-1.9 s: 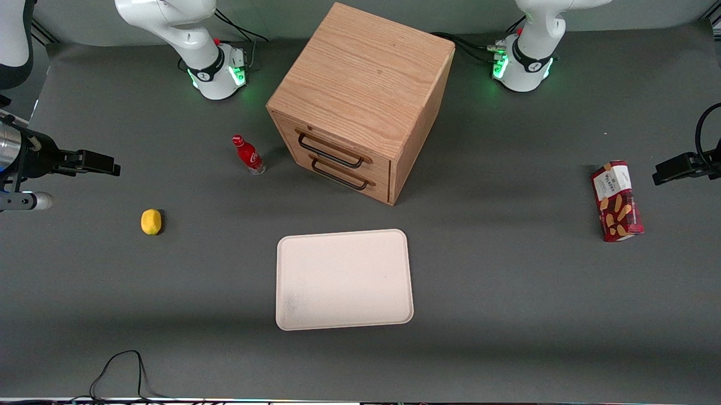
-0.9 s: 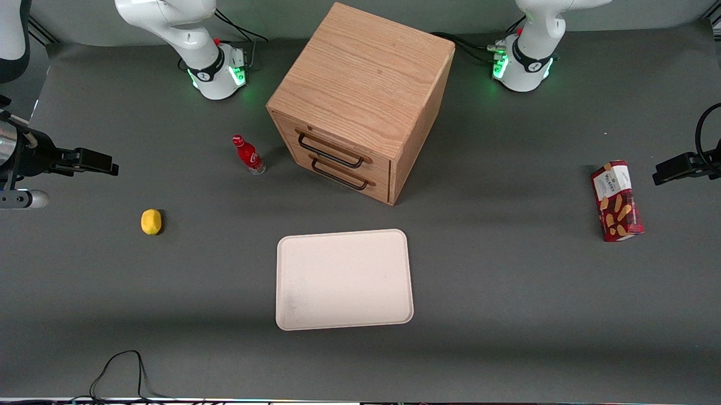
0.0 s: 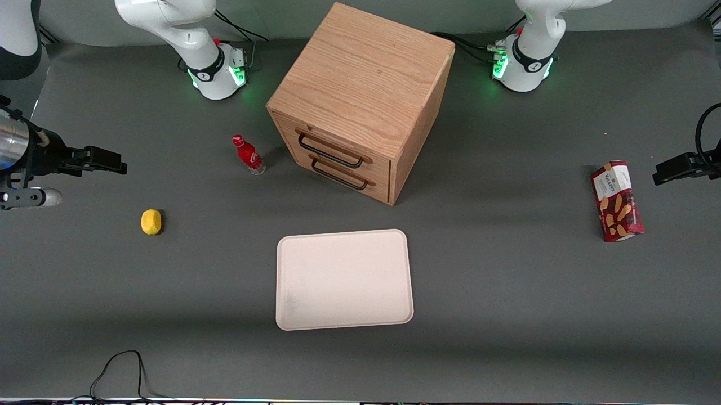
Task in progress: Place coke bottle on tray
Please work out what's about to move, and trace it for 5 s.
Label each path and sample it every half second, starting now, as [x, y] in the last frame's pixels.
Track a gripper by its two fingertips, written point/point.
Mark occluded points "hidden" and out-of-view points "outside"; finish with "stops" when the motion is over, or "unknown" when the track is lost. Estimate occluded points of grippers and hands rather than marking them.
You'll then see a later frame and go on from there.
gripper: [83, 172]/[124, 170] [110, 165]/[152, 160] [132, 126]/[173, 120] [168, 112]/[205, 107] [194, 127]/[228, 124] [211, 138]/[244, 135] [218, 143]/[249, 140] [222, 146]/[251, 143] [235, 146]/[250, 144] stops

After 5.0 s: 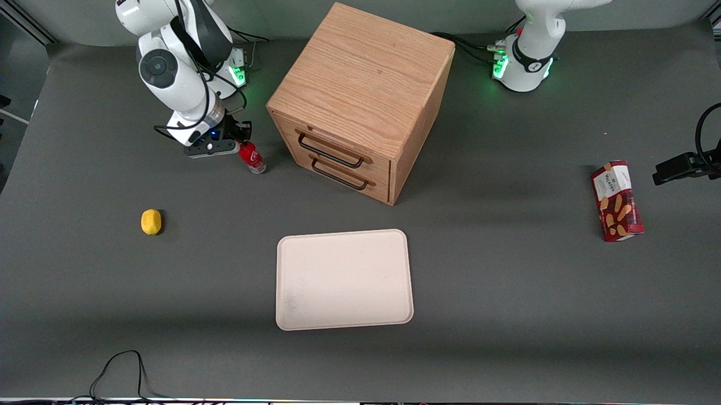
red coke bottle: [249, 154] [230, 154] [210, 168] [208, 190] [228, 222] [259, 247] [274, 277] [280, 290] [285, 300] stops
gripper: [235, 144]/[245, 142] [215, 143]/[226, 142] [190, 157]/[202, 156] [176, 179]/[191, 179] [205, 212]/[218, 211] [245, 242]/[258, 241] [258, 272]/[270, 271] [265, 288]/[277, 287] [269, 293]/[281, 293] [266, 293]/[291, 292] [260, 294]/[294, 292]

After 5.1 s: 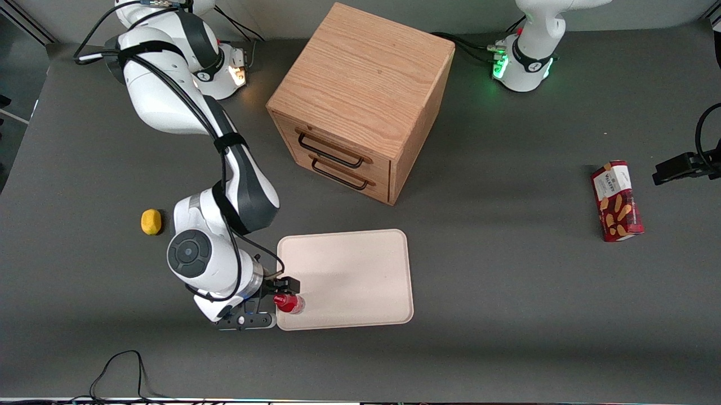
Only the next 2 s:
gripper: [258, 294]/[293, 292] [221, 262]/[258, 258] [147, 191]/[186, 188] [120, 172]/[161, 170] [89, 174]/[129, 175]

